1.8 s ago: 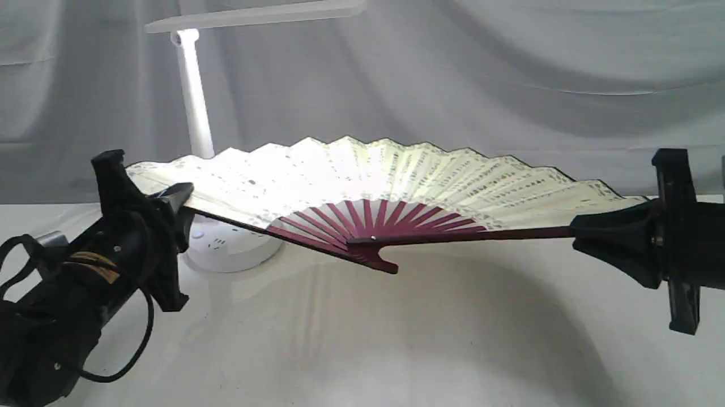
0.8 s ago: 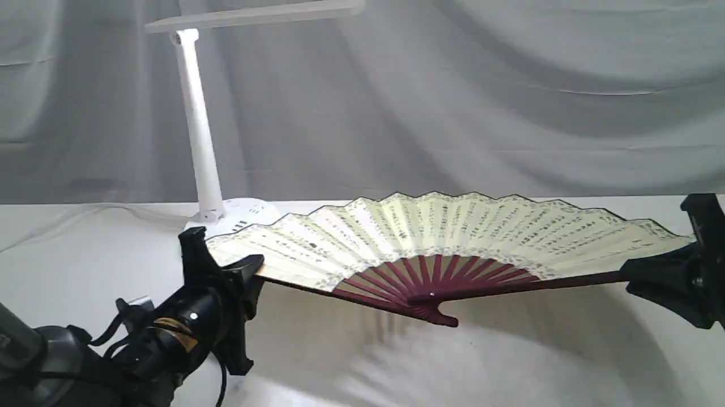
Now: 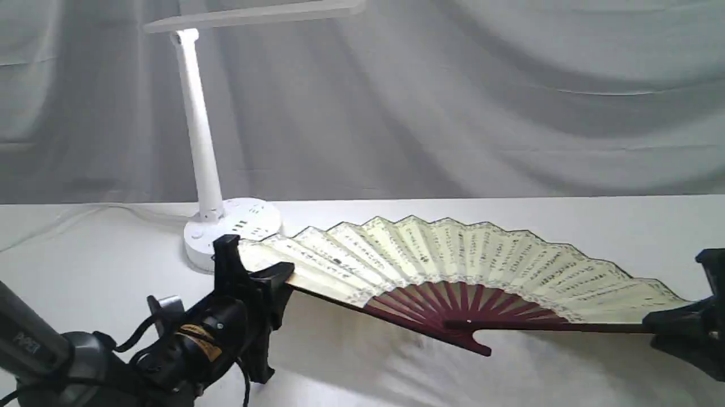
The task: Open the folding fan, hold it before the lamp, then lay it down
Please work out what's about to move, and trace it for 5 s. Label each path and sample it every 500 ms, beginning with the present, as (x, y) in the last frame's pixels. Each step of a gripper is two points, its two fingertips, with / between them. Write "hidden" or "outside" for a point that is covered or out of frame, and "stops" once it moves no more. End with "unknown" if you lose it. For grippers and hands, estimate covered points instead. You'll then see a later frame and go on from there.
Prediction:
cream folding fan with dark red ribs: (458, 283) (494, 279) (510, 290) (512, 294) stops
robot's left gripper: (288, 272)/(286, 265) (293, 252)/(288, 232) (295, 252)/(285, 216) (295, 244)/(287, 207) (299, 236)/(300, 196) (239, 271)/(261, 234) (149, 290)/(193, 266) (123, 333)/(138, 332) (91, 369)/(91, 369) (58, 358)/(58, 358) (58, 359)/(58, 359)
robot's right gripper: (648, 325)/(656, 342) (694, 323)/(701, 340) (708, 324)/(714, 336) (704, 322)/(716, 342) (688, 344)/outside (699, 348)/outside (720, 361)/outside (649, 380)/(701, 396) outside outside outside

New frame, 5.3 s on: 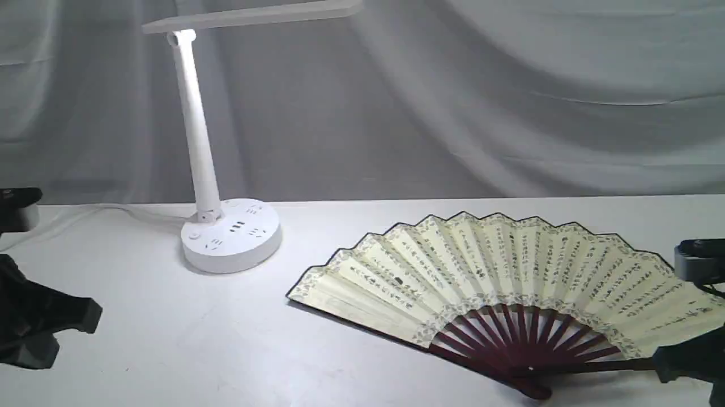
robot's left gripper: (53, 355)/(53, 355) (3, 280)/(4, 280) outside outside outside outside outside outside outside outside outside

